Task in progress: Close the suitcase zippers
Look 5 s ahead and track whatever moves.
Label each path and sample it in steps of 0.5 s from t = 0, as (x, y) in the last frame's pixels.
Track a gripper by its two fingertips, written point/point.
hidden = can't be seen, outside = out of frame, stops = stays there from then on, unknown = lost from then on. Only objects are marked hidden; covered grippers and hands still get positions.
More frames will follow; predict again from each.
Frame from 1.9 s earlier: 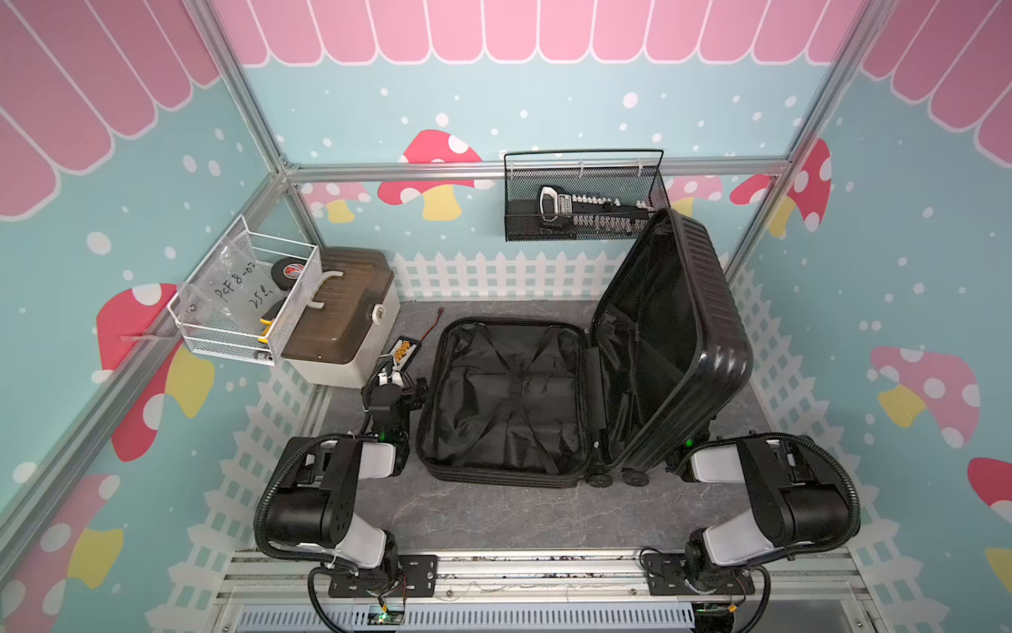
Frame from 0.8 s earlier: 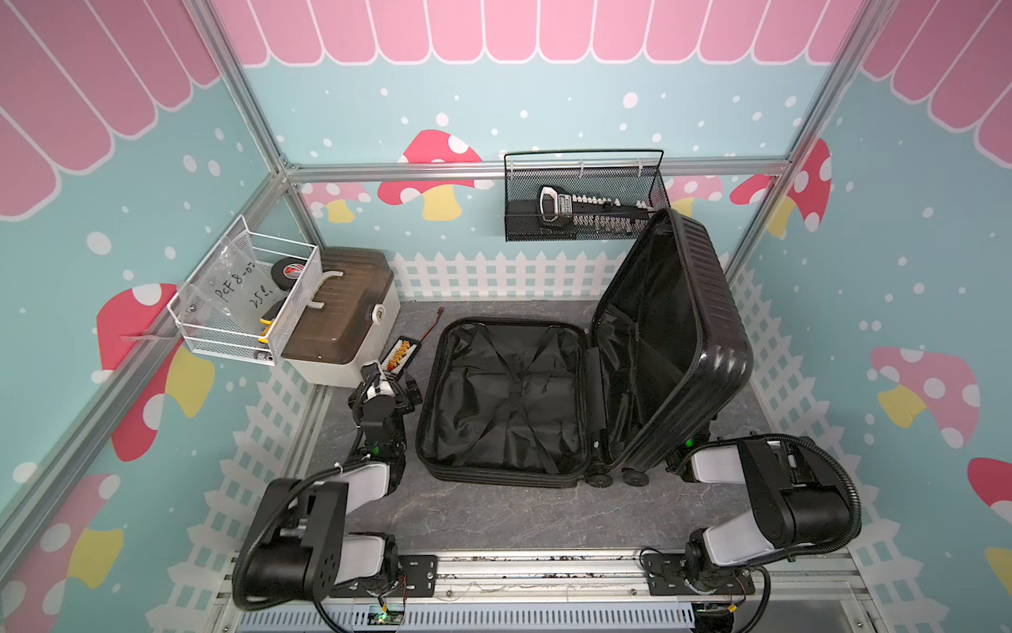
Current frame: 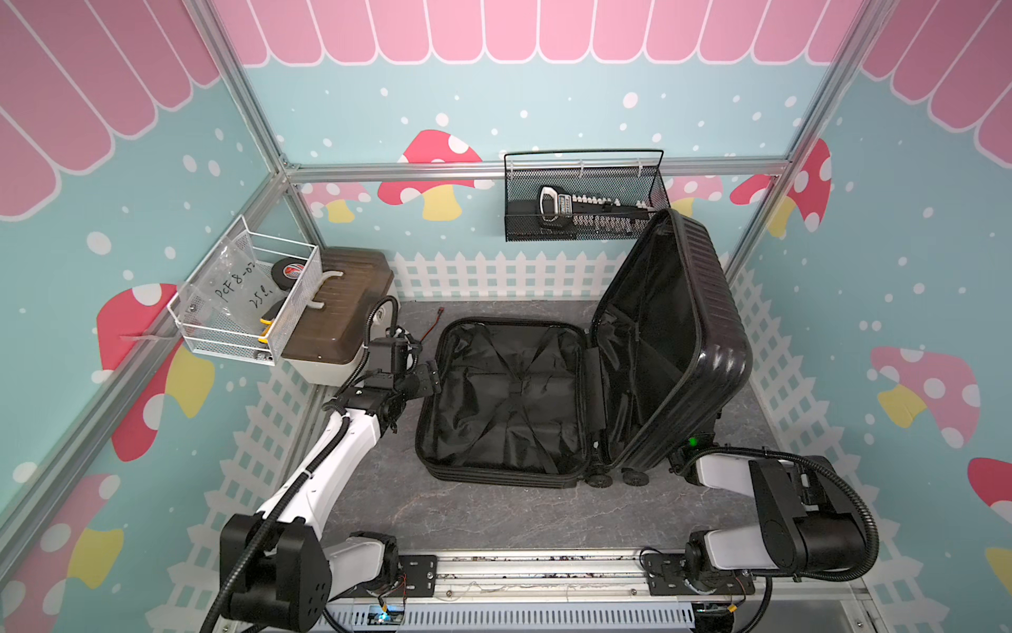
black hard-shell suitcase: (591, 367) (590, 367) (576, 377) (512, 377) (493, 377) (495, 377) (496, 377) (517, 377) (514, 367) (510, 385) (512, 392)
robot's left gripper: (407, 377)/(438, 371) (431, 380)/(435, 380) (413, 360)/(414, 360) (360, 309)/(361, 309) (356, 291)/(357, 292) (358, 290)/(358, 290) (379, 281)/(380, 281) (466, 258)/(468, 258) (564, 281)/(564, 281) (605, 306)/(638, 320) (597, 354)/(623, 366)
robot's right gripper: (666, 379)/(708, 385) (669, 378)/(712, 385) (697, 376)/(742, 391) (724, 369)/(772, 389) (693, 354)/(740, 362) (651, 392)/(676, 394) (654, 407)/(656, 407) (646, 416)/(648, 417) (613, 409)/(615, 410) (600, 409)/(605, 411) (597, 414)/(602, 416)

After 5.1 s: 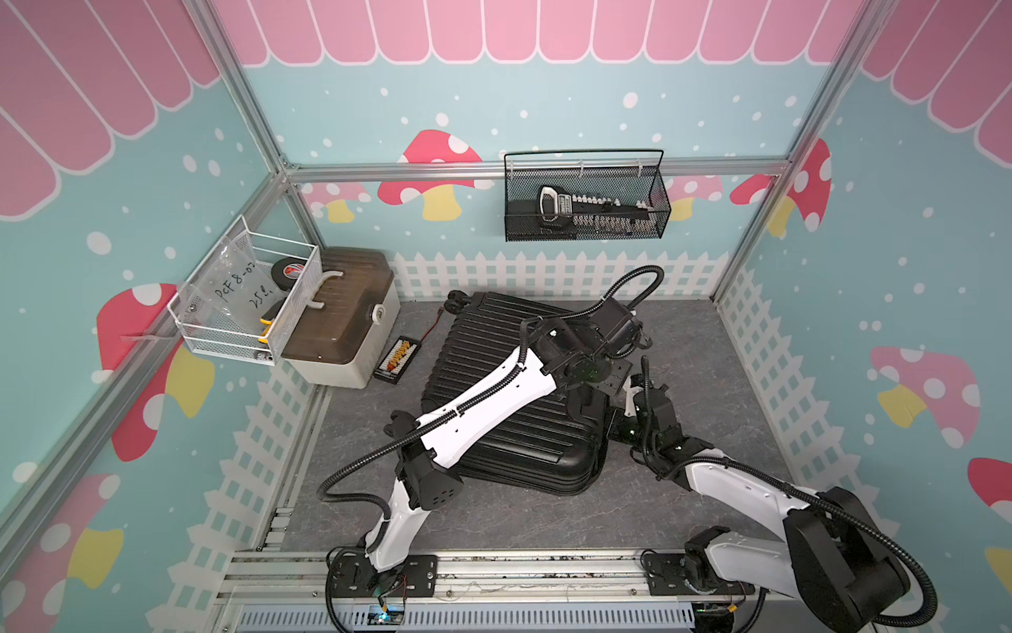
black hard-shell suitcase: (512, 392) (522, 394) (522, 394) (523, 394) (533, 390) (558, 376) (572, 362) (571, 359) (571, 359) (566, 363) (550, 369)
robot's left gripper: (596, 365)/(620, 377) (598, 386)/(619, 397) (603, 386)/(623, 396) (605, 388)/(617, 394) (611, 397)/(621, 406) (616, 415)/(620, 427) (587, 400)/(585, 416) (584, 372)/(588, 397) (542, 369)/(564, 381) (521, 393)/(549, 386) (509, 415)/(537, 394)
robot's right gripper: (597, 414)/(604, 416) (622, 415)/(638, 419) (640, 425)/(654, 429) (682, 413)/(697, 419) (710, 416)/(725, 425) (711, 417)/(726, 427) (701, 415)/(718, 425) (680, 394)/(695, 401) (663, 397)/(674, 401) (654, 411)/(658, 413) (640, 427)/(644, 429)

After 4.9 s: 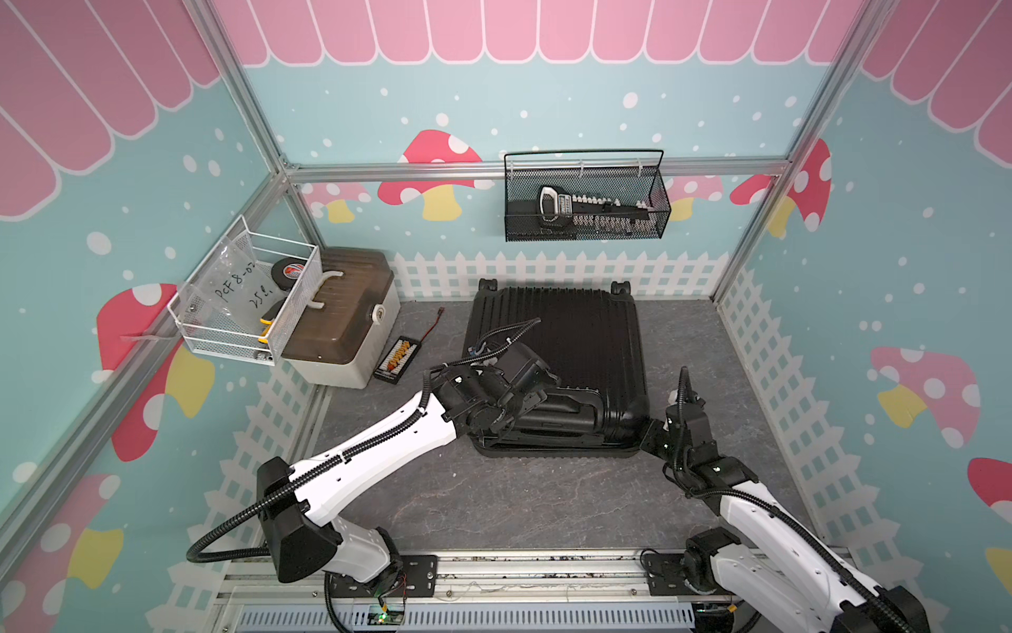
black hard-shell suitcase: (555, 369) (531, 369) (525, 370) (534, 369) (558, 371) (571, 370) (573, 376) (555, 384) (541, 375) (516, 372) (504, 366)
robot's left gripper: (507, 409)/(536, 389) (507, 431)/(533, 409) (500, 432)/(517, 413) (478, 408)/(497, 398) (478, 381)/(497, 379) (486, 370)/(503, 367) (493, 370)/(497, 368) (472, 350)/(480, 351) (468, 330)/(476, 332) (442, 329)/(450, 330) (427, 335)/(435, 335)
robot's right gripper: (642, 426)/(646, 428) (620, 424)/(624, 426) (622, 414)/(642, 418) (668, 387)/(691, 393) (684, 384)/(705, 392) (698, 377)/(720, 385) (704, 381)/(726, 390) (695, 381)/(716, 389) (637, 416)/(652, 416) (612, 424)/(621, 420) (590, 442)/(598, 435)

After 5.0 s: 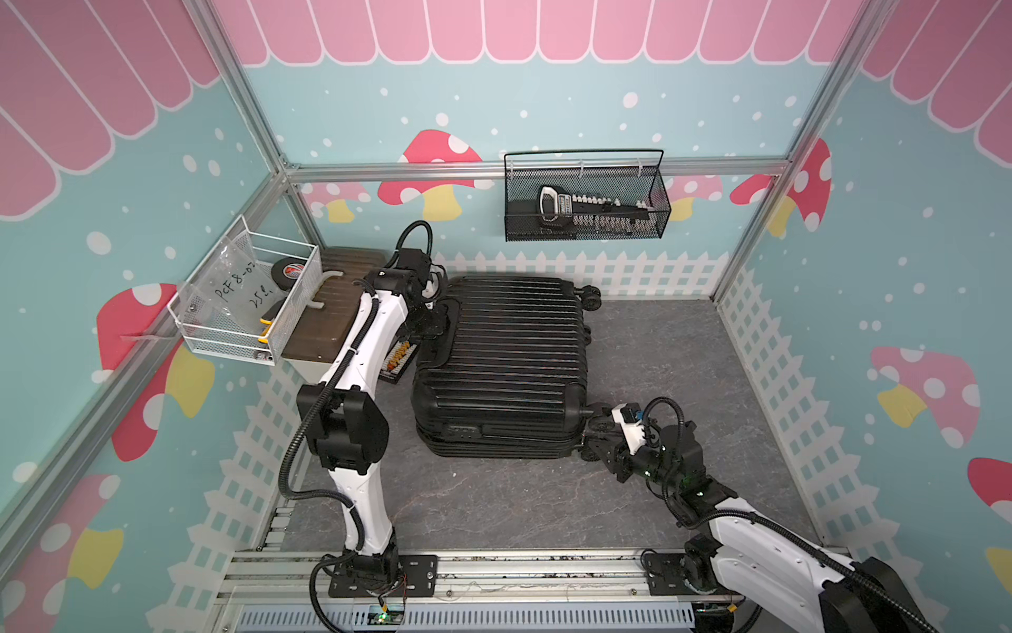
robot's left gripper: (427, 335)/(435, 335) (425, 336)/(433, 336) (425, 337)/(433, 336) (425, 337)/(433, 337) (421, 335)/(429, 335) (441, 311)/(472, 315) (544, 390)/(554, 437) (553, 373)/(565, 415) (563, 374)/(575, 412) (572, 370)/(586, 404) (569, 364)/(590, 401)
robot's right gripper: (590, 442)/(598, 435) (579, 436)/(588, 428) (581, 441)/(589, 434) (577, 439)/(585, 432) (575, 428)/(576, 427) (578, 430)/(579, 429) (580, 432)/(581, 431) (581, 433)/(581, 433) stops

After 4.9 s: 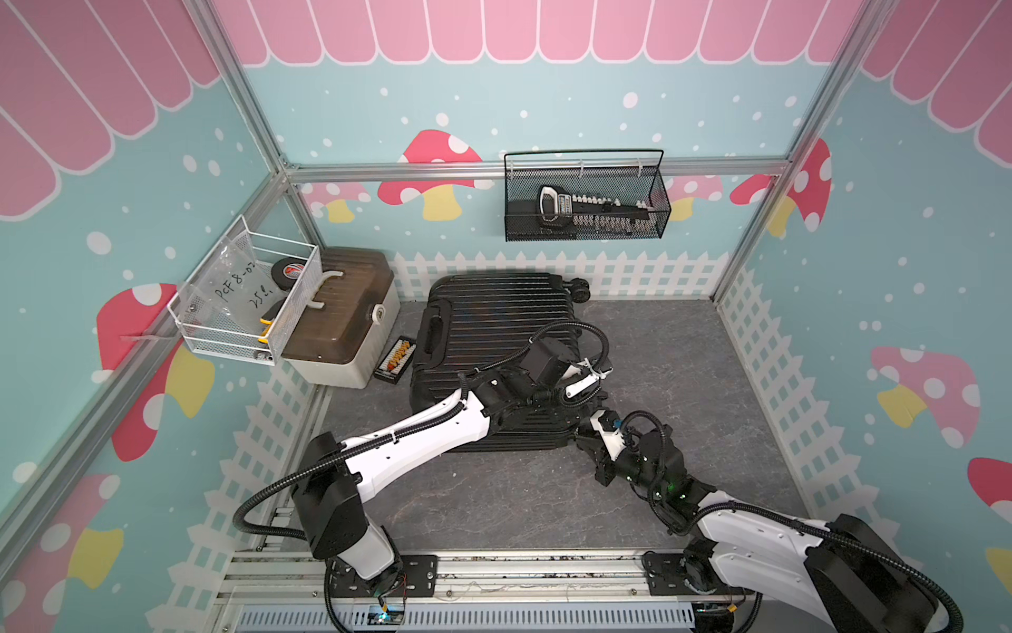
robot's left gripper: (572, 368)/(590, 404) (481, 321)/(509, 331) (403, 341)/(427, 338) (422, 344)/(434, 341) (427, 343)/(438, 340) (420, 348)/(431, 343) (421, 348)/(431, 343) (424, 342)/(434, 337) (434, 346)/(443, 342) stops
robot's right gripper: (578, 440)/(579, 439) (578, 439)/(579, 438) (578, 439)/(579, 438) (577, 438)/(577, 437) (578, 438)/(579, 438) (580, 440)/(580, 439) (571, 453)/(571, 453) (593, 439)/(604, 432) (599, 438)/(615, 430) (593, 434)/(609, 424) (590, 427)/(602, 418)

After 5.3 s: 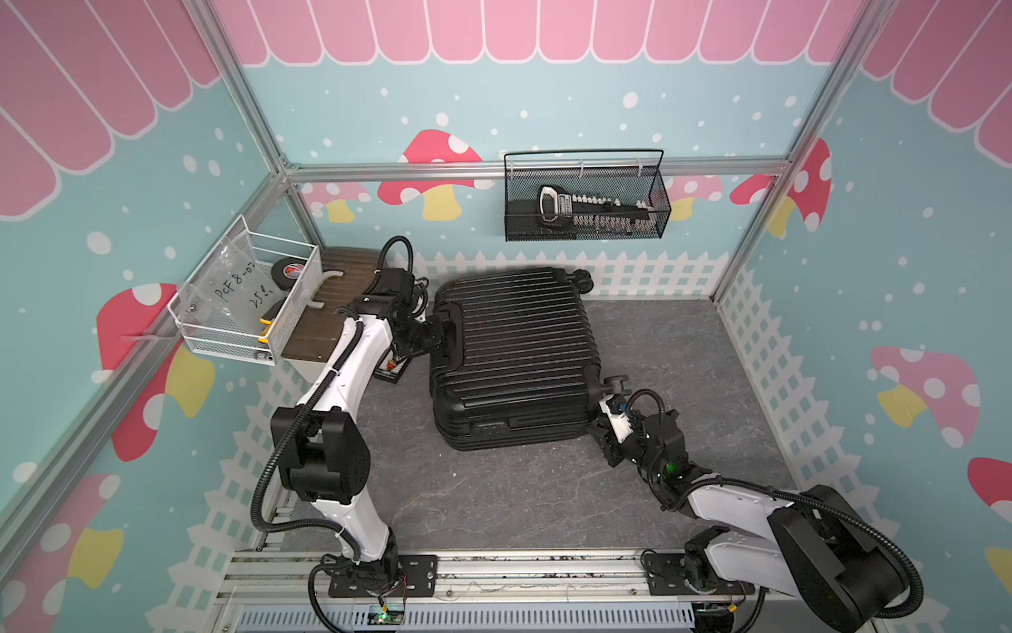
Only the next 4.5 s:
robot's left gripper: (436, 348)/(446, 344) (436, 348)/(446, 344) (436, 341)/(446, 337) (438, 342)/(449, 337) (498, 329)/(526, 345) (554, 376)/(563, 412) (579, 371)/(589, 405) (585, 368)/(598, 399) (530, 323)/(558, 344) (425, 328)/(449, 326)
robot's right gripper: (588, 426)/(598, 419) (592, 422)/(593, 421) (591, 428)/(591, 428) (588, 435)/(589, 434) stops

